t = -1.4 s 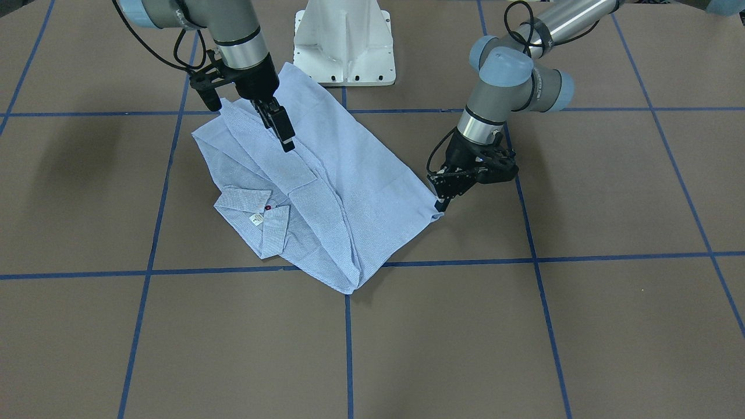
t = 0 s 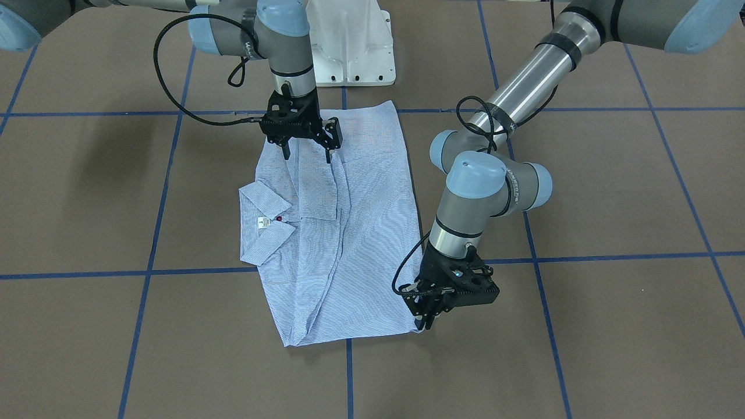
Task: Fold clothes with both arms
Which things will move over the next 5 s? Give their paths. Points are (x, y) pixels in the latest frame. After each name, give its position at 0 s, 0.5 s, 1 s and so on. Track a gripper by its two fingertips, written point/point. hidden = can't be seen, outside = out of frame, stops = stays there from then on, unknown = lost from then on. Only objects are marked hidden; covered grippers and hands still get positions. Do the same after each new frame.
robot's left gripper: (425, 326)/(418, 326) (464, 318)/(431, 320) (487, 301)/(451, 300) (488, 300)/(453, 300) (486, 299)/(451, 299) (484, 299)/(449, 299) (494, 293)/(459, 293) (546, 272)/(512, 269) (555, 268)/(521, 264) stops
robot's right gripper: (328, 162)/(289, 159) (329, 153)/(290, 157) (338, 151)/(301, 157) (325, 150)/(290, 156) (292, 141)/(254, 147) (264, 134)/(224, 136) (290, 138)/(250, 141) (323, 154)/(285, 161) (332, 164)/(300, 171) (336, 169)/(311, 175) (321, 171)/(321, 171)

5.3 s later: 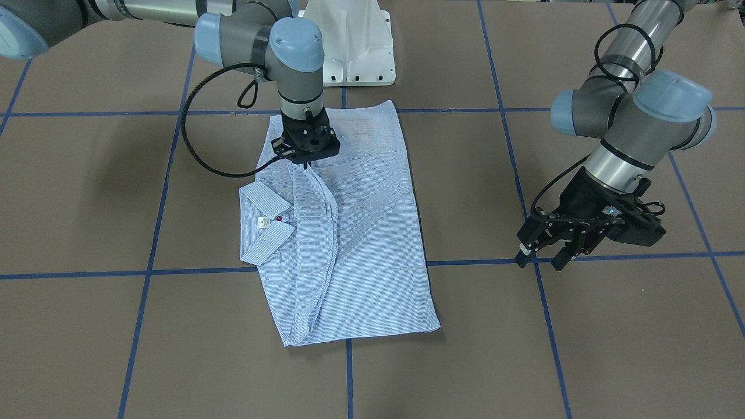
robot's left gripper: (554, 268)/(520, 264) (552, 268)/(519, 264) (552, 268)/(519, 264) (553, 269)/(519, 265) (554, 268)/(520, 264) (566, 257)/(532, 251) (572, 248)/(540, 242) stops
robot's right gripper: (308, 167)/(308, 167) (285, 160)/(277, 161) (280, 159)/(243, 161) (255, 161)/(214, 164) (251, 160)/(210, 163) (302, 182)/(260, 185) (319, 205)/(277, 210) (314, 210)/(274, 217) (301, 213)/(261, 221) (264, 217)/(222, 226) (256, 206)/(212, 211)

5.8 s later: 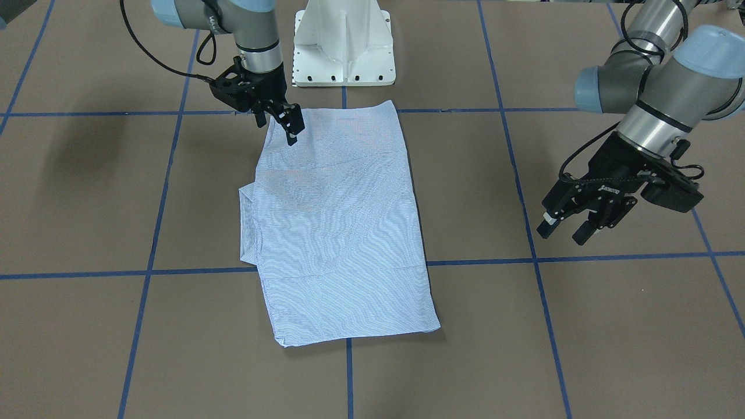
robot's left gripper: (575, 242)/(542, 235) (577, 240)/(544, 233) (575, 237)/(543, 230) (574, 236)/(542, 229) (571, 232)/(539, 225) (547, 211)/(519, 204) (502, 173)/(479, 169) (440, 126)/(422, 127) (413, 117)/(397, 121) (398, 113)/(384, 116) (391, 105)/(380, 109)
robot's right gripper: (292, 144)/(264, 128) (290, 133)/(271, 115) (286, 132)/(268, 116) (283, 131)/(272, 121) (278, 124)/(278, 124) (279, 120)/(278, 119) stops

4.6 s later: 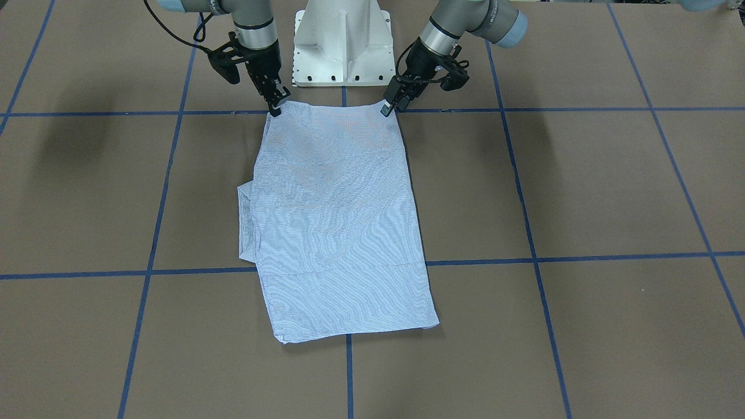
light blue striped shirt: (338, 223) (337, 222) (337, 221) (336, 220) (333, 216) (329, 211) (329, 215) (334, 231) (339, 239) (341, 245) (341, 251)
robot's left gripper: (397, 111)/(383, 115) (391, 104)/(380, 107) (386, 102)/(381, 104) (377, 90)/(377, 90) (371, 51)/(371, 51) (379, 85)/(379, 85) (393, 141)/(393, 141) (412, 198)/(412, 198) (426, 253)/(426, 253) (446, 282)/(440, 286) (479, 285)/(452, 299)
robot's right gripper: (276, 116)/(276, 115) (277, 115)/(276, 115) (276, 115)/(276, 115) (278, 110)/(277, 110) (263, 76)/(263, 76) (253, 106)/(252, 106) (250, 174)/(250, 173) (266, 235)/(266, 234) (281, 284)/(280, 284) (290, 321)/(278, 305) (262, 350)/(232, 316)

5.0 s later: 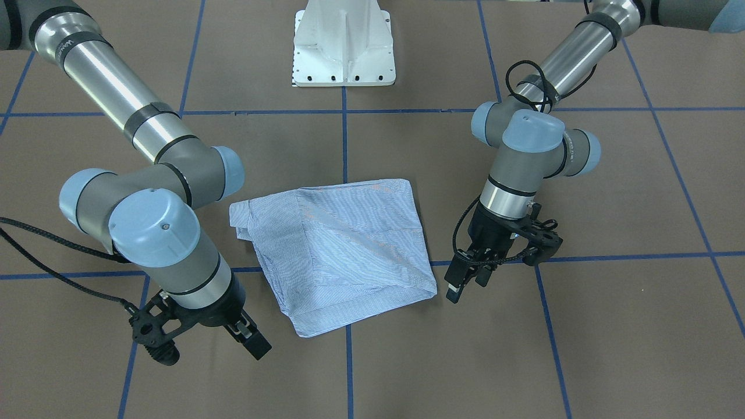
robot's left gripper: (478, 285)/(452, 299) (521, 266)/(484, 267) (609, 236)/(566, 224) (711, 210)/(664, 193) outside/(711, 176) outside/(740, 166) outside/(744, 148) outside outside stops
robot's right gripper: (262, 350)/(233, 316) (174, 345)/(135, 324) (35, 327)/outside outside outside outside outside stops

